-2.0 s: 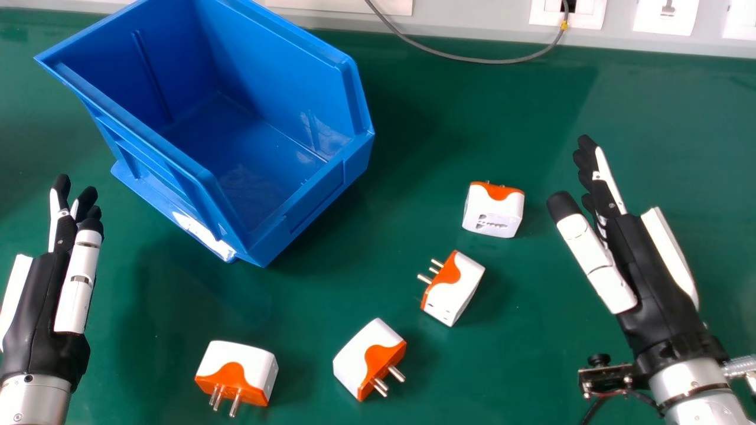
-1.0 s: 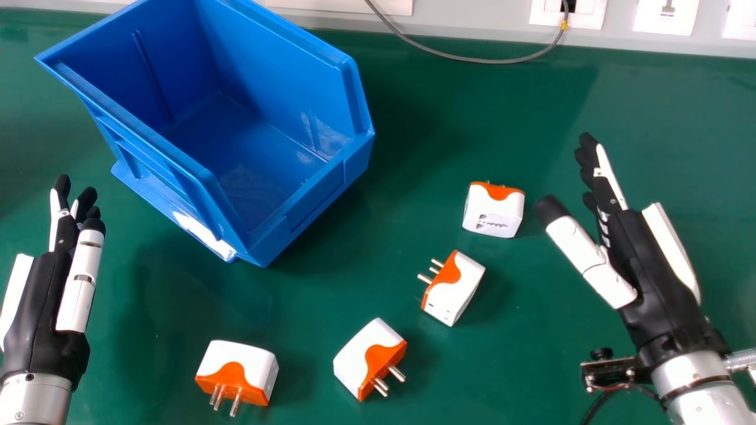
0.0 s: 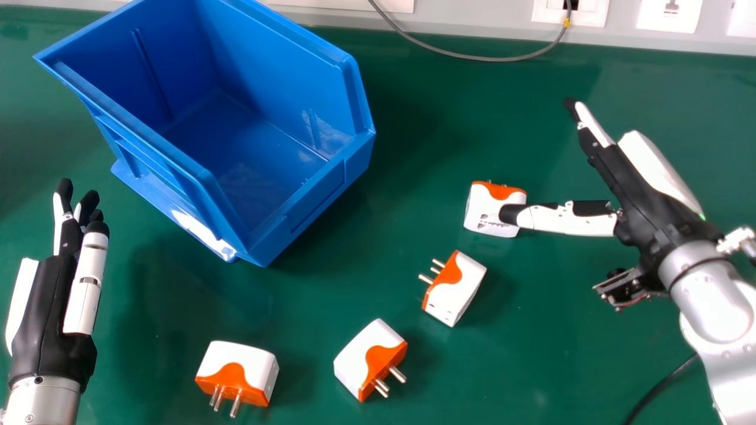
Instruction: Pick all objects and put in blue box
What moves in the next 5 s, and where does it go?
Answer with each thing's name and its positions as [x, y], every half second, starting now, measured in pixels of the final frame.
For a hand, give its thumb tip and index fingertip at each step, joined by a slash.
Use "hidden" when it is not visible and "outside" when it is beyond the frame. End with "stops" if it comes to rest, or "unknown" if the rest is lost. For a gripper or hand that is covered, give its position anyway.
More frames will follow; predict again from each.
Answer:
right robot hand: [504, 214]/[568, 103] [500, 231]/[542, 122] [496, 248]/[516, 141] [494, 262]/[497, 161] [490, 260]/[486, 166] [489, 251]/[487, 162] [491, 246]/[487, 164] [493, 241]/[487, 166] [500, 238]/[488, 171] [501, 239]/[486, 174] [501, 231]/[487, 170]

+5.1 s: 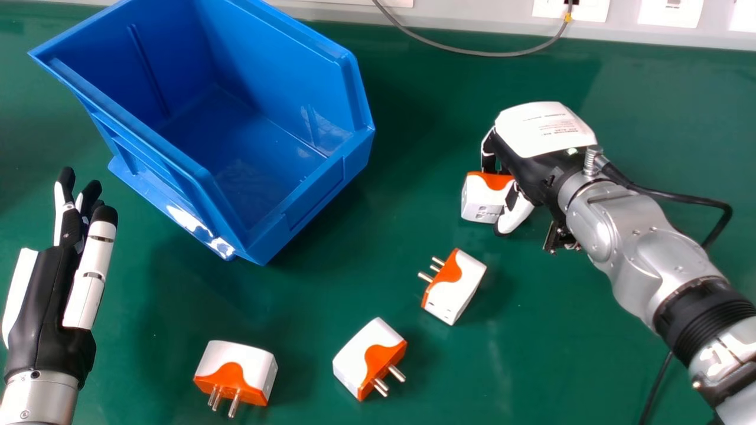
white and orange plug adapter: [490, 197] [445, 192] [399, 186] [353, 171] [306, 142] [259, 112] [233, 103] [248, 108] [236, 115] [189, 110] [193, 111]
left robot hand: [105, 210]/[67, 171] [105, 209]/[66, 171] [105, 208]/[65, 170] [107, 208]/[66, 170] [113, 210]/[71, 170] [118, 211]/[76, 170] [125, 206]/[81, 164] [131, 204]/[87, 161] [135, 205]/[89, 161] [137, 206]/[90, 163] [142, 202]/[93, 160]
right robot hand: [501, 229]/[488, 169] [458, 229]/[440, 160] [415, 228]/[392, 152] [370, 215]/[345, 135] [325, 183]/[297, 107] [279, 151]/[249, 79] [254, 142]/[225, 74] [271, 149]/[242, 82] [277, 168]/[238, 77] [262, 166]/[219, 11] [262, 143]/[228, 0]

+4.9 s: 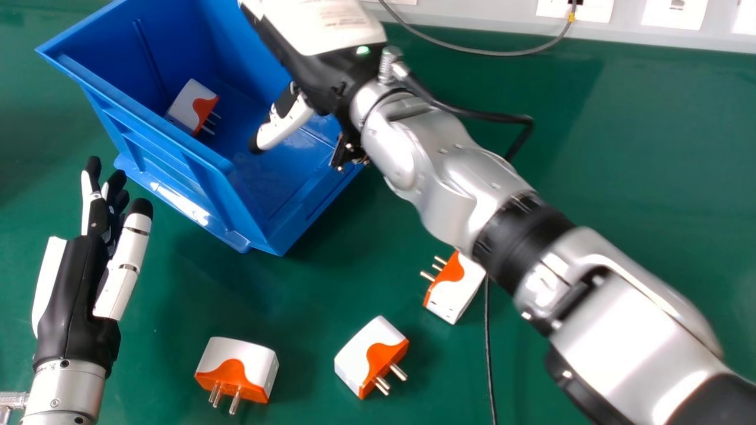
left robot hand: [142, 203]/[93, 161] [144, 200]/[94, 161] [149, 199]/[94, 165] [142, 198]/[90, 166] [141, 203]/[90, 171] [136, 199]/[83, 168] [134, 199]/[79, 168] [132, 196]/[78, 166] [131, 194]/[78, 164] [130, 191]/[78, 162] [129, 186]/[76, 156]
right robot hand: [256, 146]/[219, 0] [295, 148]/[279, 0] [371, 218]/[387, 20] [445, 308]/[494, 118] [452, 349]/[477, 181] [437, 358]/[431, 218] [443, 352]/[418, 229] [447, 349]/[418, 241] [449, 346]/[420, 254] [452, 344]/[423, 267] [455, 336]/[426, 275]

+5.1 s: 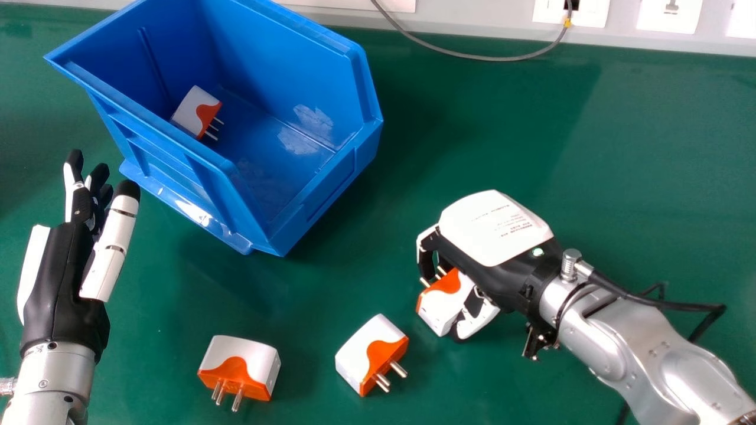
white and orange plug adapter: [448, 299] [427, 256] [405, 213] [355, 157] [295, 140] [239, 113] [239, 119] stops
right robot hand: [456, 334]/[426, 276] [434, 292]/[408, 229] [413, 250]/[390, 182] [354, 173]/[328, 91] [277, 113]/[246, 35] [239, 108]/[209, 44] [245, 104]/[216, 41] [245, 105]/[222, 40] [272, 135]/[256, 55] [339, 247]/[335, 102] [345, 345]/[392, 142]

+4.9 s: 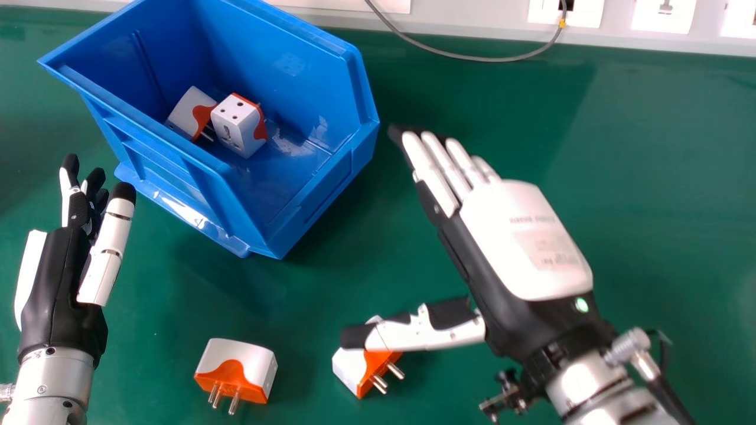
right robot hand: [346, 338]/[393, 132] [342, 376]/[387, 183] [344, 407]/[372, 224] [361, 419]/[355, 255] [386, 421]/[339, 283] [416, 424]/[333, 322] [422, 420]/[335, 332] [417, 408]/[332, 323] [412, 404]/[323, 317] [404, 402]/[322, 327] [400, 394]/[341, 329]

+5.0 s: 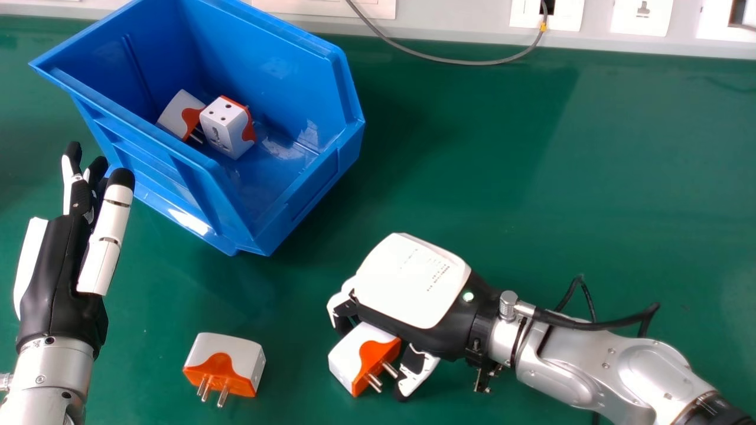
white and orange plug adapter: [229, 126] [229, 126] [234, 123] [236, 122] [236, 122] [236, 122] [236, 122] [236, 122] [236, 122] [236, 112] [233, 114]
white and orange plug adapter: [364, 357] [364, 348] [366, 331] [370, 298] [367, 234] [347, 143] [273, 68] [228, 67] [236, 76] [263, 163] [256, 178]
right robot hand: [400, 394]/[341, 329] [398, 388]/[344, 318] [395, 372]/[351, 298] [395, 344]/[357, 264] [387, 286]/[359, 198] [367, 197]/[338, 106] [299, 125]/[261, 32] [262, 117]/[221, 29] [268, 123]/[232, 39] [240, 126]/[202, 0] [223, 125]/[187, 0]

